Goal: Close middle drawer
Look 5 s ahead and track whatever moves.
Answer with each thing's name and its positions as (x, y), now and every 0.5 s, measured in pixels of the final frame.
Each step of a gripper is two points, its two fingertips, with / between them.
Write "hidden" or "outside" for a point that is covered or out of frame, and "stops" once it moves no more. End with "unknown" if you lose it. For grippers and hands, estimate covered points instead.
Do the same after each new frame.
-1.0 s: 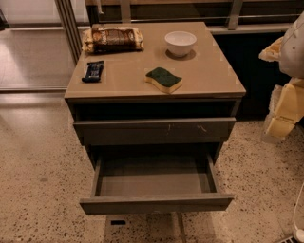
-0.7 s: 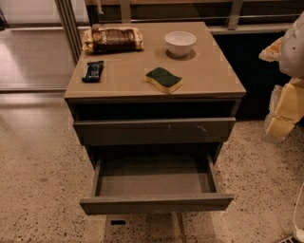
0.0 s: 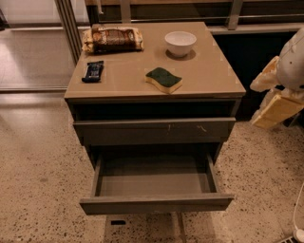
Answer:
robot gripper: (251, 87)/(252, 122) (229, 136)/(231, 144) (220, 148)/(221, 152) (217, 156)/(218, 160) (211, 180)/(212, 185) (204, 208)/(206, 212) (203, 218)/(204, 222) (201, 220)/(202, 224) (199, 218)/(200, 223) (193, 215)/(194, 219) (191, 216)/(192, 220)

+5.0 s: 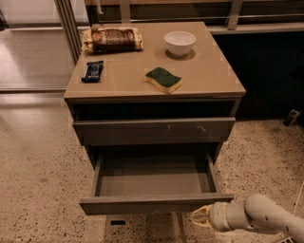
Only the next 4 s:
gray drawer: (156, 183) (156, 183) (155, 180) (155, 176) (155, 169) (154, 163) (154, 160) stops
robot gripper: (191, 216)/(192, 220) (187, 209)/(188, 213) (186, 202)/(186, 206) (185, 193)/(186, 198) (184, 183)/(185, 187) (184, 173)/(184, 177) (183, 169)/(184, 173) (183, 167)/(183, 171) (183, 172)/(184, 176)

